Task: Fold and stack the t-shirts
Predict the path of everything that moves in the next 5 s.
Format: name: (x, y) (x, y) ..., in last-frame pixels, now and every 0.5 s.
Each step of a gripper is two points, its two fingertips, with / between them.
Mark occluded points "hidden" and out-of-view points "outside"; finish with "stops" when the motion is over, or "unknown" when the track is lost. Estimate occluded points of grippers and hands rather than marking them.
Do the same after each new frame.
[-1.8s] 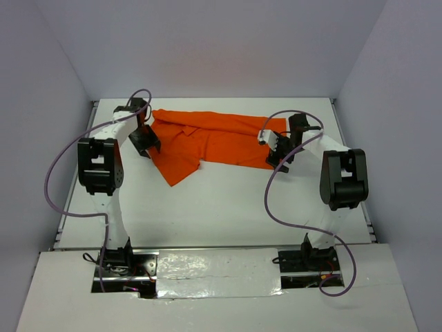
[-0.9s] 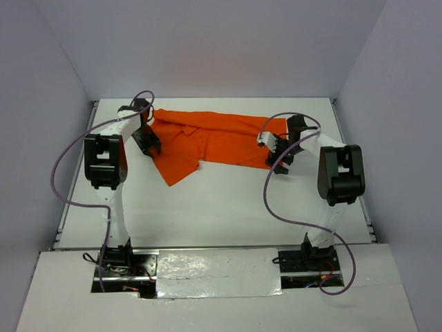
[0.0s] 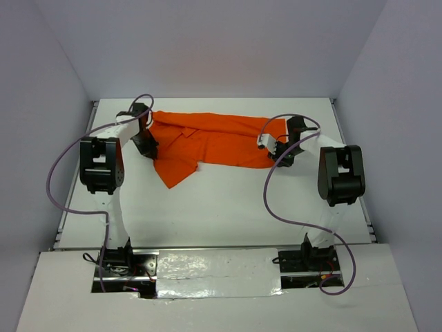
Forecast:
orange t-shirt: (210, 141) (206, 155) (204, 168) (210, 162) (209, 156) stops
robot's left gripper: (155, 159)/(155, 158) (151, 167)/(151, 167) (150, 165)/(150, 165) (158, 146)/(158, 146) (150, 143)/(151, 143) (149, 143)/(149, 143) (151, 141)/(151, 140) (152, 143)/(152, 143) (153, 141)/(153, 141) (153, 144)/(153, 144) (150, 143)/(158, 134)
robot's right gripper: (278, 166)/(278, 164) (280, 167)/(280, 167) (283, 173)/(283, 173) (281, 161)/(281, 161) (286, 153)/(286, 153) (287, 153)/(287, 153) (287, 153)/(287, 153) (285, 151)/(288, 149) (285, 148)/(290, 143) (279, 151)/(282, 144) (273, 159)/(276, 151)

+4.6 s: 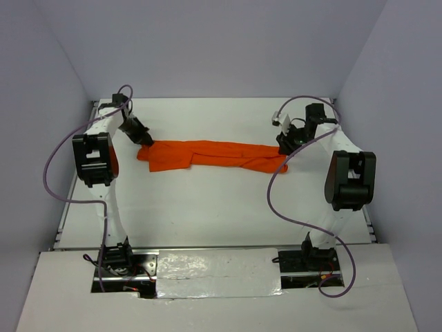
robot's left gripper: (153, 144)/(153, 144) (150, 139)/(158, 130) (151, 126)/(152, 125) (143, 171)/(152, 164) (148, 169)/(155, 164) (150, 168)/(157, 165) (158, 166)/(158, 166) (158, 129)/(158, 129) (162, 141)/(162, 141) (155, 139)/(155, 139) (155, 149)/(155, 149)
robot's right gripper: (279, 153)/(282, 146) (272, 160)/(275, 151) (268, 155)/(271, 146) (268, 161)/(270, 152) (267, 164)/(270, 155) (267, 163)/(270, 155) (269, 161)/(272, 153) (269, 163)/(272, 154) (270, 162)/(273, 153) (269, 161)/(273, 152) (270, 158)/(274, 149)

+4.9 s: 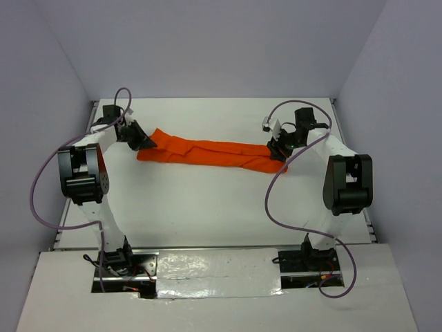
robot's left gripper: (155, 145)/(155, 145) (152, 156)/(152, 156) (144, 146)/(152, 140) (138, 157)/(148, 149) (134, 166)/(145, 158) (133, 171)/(143, 162) (134, 171)/(143, 163) (134, 171)/(143, 162) (135, 172)/(145, 163) stops
robot's right gripper: (270, 158)/(274, 149) (270, 158)/(274, 149) (272, 157)/(276, 145) (271, 159)/(274, 146) (267, 156)/(270, 144) (268, 149)/(270, 142) (269, 142)/(273, 134) (257, 141)/(257, 139) (228, 149)/(228, 148) stops

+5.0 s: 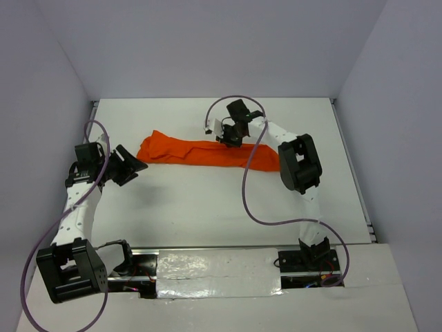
orange t-shirt: (210, 153) (210, 153) (210, 153) (210, 153) (210, 153) (210, 153) (210, 153) (210, 153) (210, 154) (211, 152) (222, 153)
robot's left gripper: (137, 174)/(146, 165) (138, 174)/(147, 165) (133, 151)/(143, 142) (135, 145)/(147, 138) (144, 148)/(156, 143) (140, 147)/(153, 142) (141, 150)/(154, 146) (139, 150)/(153, 147) (147, 151)/(149, 151) (152, 141)/(152, 141) (183, 138)/(183, 138)
robot's right gripper: (228, 147)/(228, 146) (228, 140)/(229, 139) (242, 134)/(247, 122) (251, 147)/(257, 135) (254, 149)/(260, 137) (255, 150)/(260, 139) stops

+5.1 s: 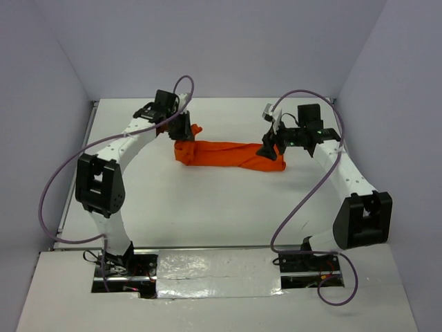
orange t-shirt: (226, 153) (233, 154) (235, 154) (235, 154) (236, 155) (237, 155) (237, 155) (237, 155) (237, 155) (242, 154) (243, 153)
robot's left gripper: (193, 140)/(194, 140) (220, 148)/(220, 148) (225, 151)/(225, 151) (226, 152)/(227, 152) (228, 152)/(230, 152) (227, 152)/(239, 152) (230, 129)/(236, 129) (189, 149)/(189, 149) (186, 149)/(186, 149) (194, 149)/(194, 149) (214, 140)/(214, 139)
robot's right gripper: (256, 153)/(262, 140) (259, 152)/(266, 140) (260, 153)/(267, 141) (260, 153)/(267, 141) (261, 153)/(267, 141) (261, 153)/(268, 141) (260, 155)/(265, 144) (210, 155)/(211, 153) (211, 160)/(212, 159) (230, 159)/(231, 159) (229, 156)/(232, 155)

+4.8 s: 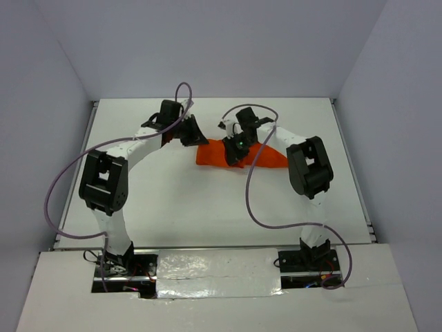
orange t-shirt: (243, 154) (243, 153) (243, 152) (242, 152) (242, 152) (242, 152) (240, 150) (229, 148) (226, 150) (222, 151) (220, 151)
robot's left gripper: (208, 142)/(208, 142) (215, 153)/(217, 152) (214, 147)/(223, 143) (192, 142)/(204, 138) (181, 159)/(193, 154) (180, 166)/(192, 160) (184, 164)/(197, 159) (181, 158)/(194, 153) (176, 169)/(189, 164) (174, 172)/(187, 167) (173, 173)/(186, 168)
robot's right gripper: (227, 165)/(229, 164) (251, 137)/(254, 136) (279, 149)/(289, 149) (285, 154)/(298, 157) (282, 159)/(290, 163) (283, 161)/(284, 161) (283, 140)/(283, 140) (239, 131)/(240, 131) (222, 150)/(223, 149) (210, 147)/(212, 145) (201, 157)/(209, 149)

